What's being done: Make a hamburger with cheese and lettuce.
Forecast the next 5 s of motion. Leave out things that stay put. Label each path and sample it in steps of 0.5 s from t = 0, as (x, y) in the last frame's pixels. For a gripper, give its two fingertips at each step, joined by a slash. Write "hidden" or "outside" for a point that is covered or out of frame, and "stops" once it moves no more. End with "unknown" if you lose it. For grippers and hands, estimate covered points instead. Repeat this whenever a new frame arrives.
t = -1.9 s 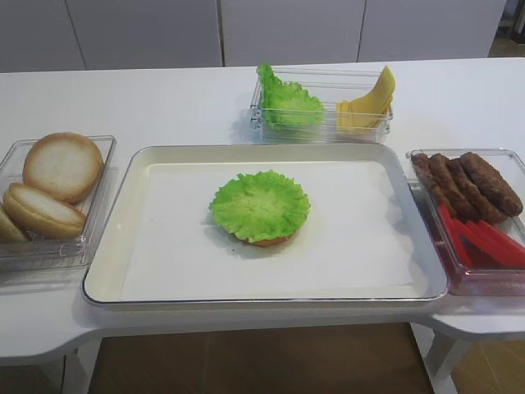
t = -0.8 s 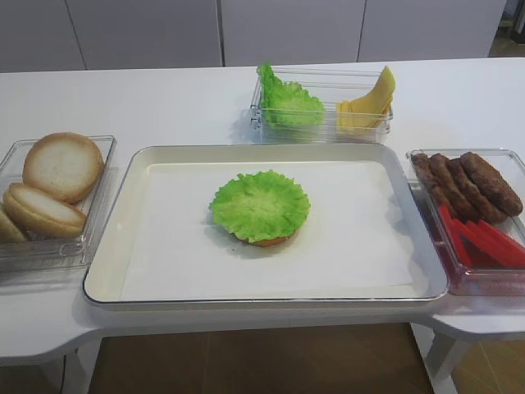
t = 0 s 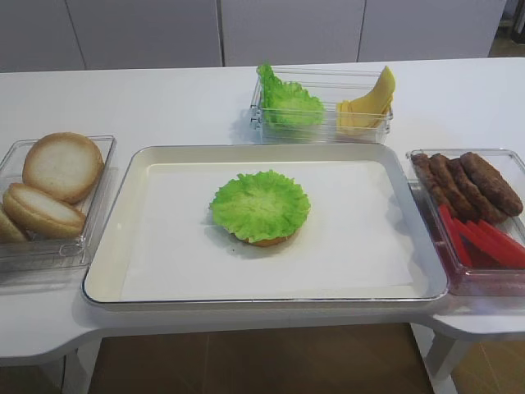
robot's right gripper: outside outside outside outside (517, 88)/outside (429, 198)/(469, 194) (437, 212)/(470, 207) (435, 220)/(464, 216) (436, 225)/(464, 220) (442, 226)/(455, 223) (445, 225)/(454, 223)

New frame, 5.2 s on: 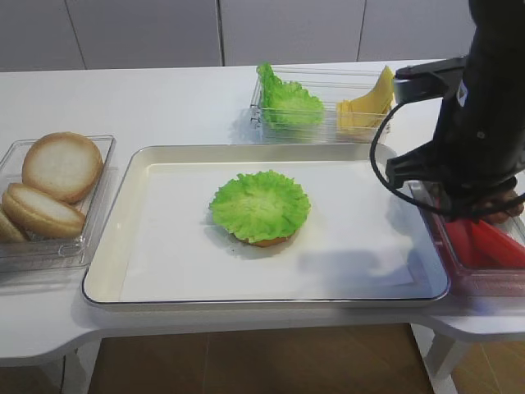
red tomato slice: (459, 230) (461, 174) (441, 132) (353, 130) (306, 147) (286, 161) (284, 165) (282, 172) (278, 178) (274, 184) (266, 194)
robot's right gripper: (446, 217)/(454, 215) (459, 188)/(467, 187) (447, 88)/(455, 87) (344, 110)/(351, 108) (290, 140)/(295, 137) (270, 153)/(275, 149) (271, 155)/(275, 151) (267, 162)/(271, 159) (261, 168)/(265, 165) (251, 177)/(262, 169) (242, 187)/(260, 176)

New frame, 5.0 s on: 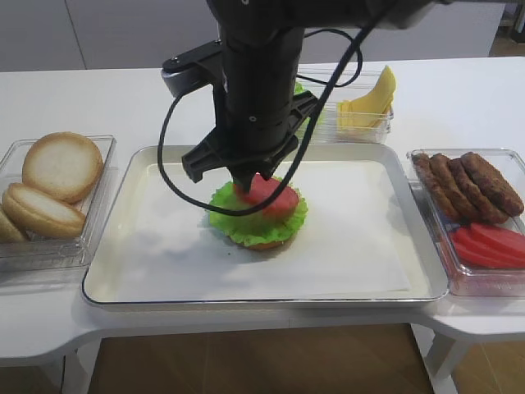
red tomato slice: (265, 195) (260, 204) stops
robot's right gripper: (241, 187)/(260, 176) (239, 200)/(268, 182) (265, 180)/(295, 169) (403, 100)/(438, 98) (519, 136)/outside outside outside stops

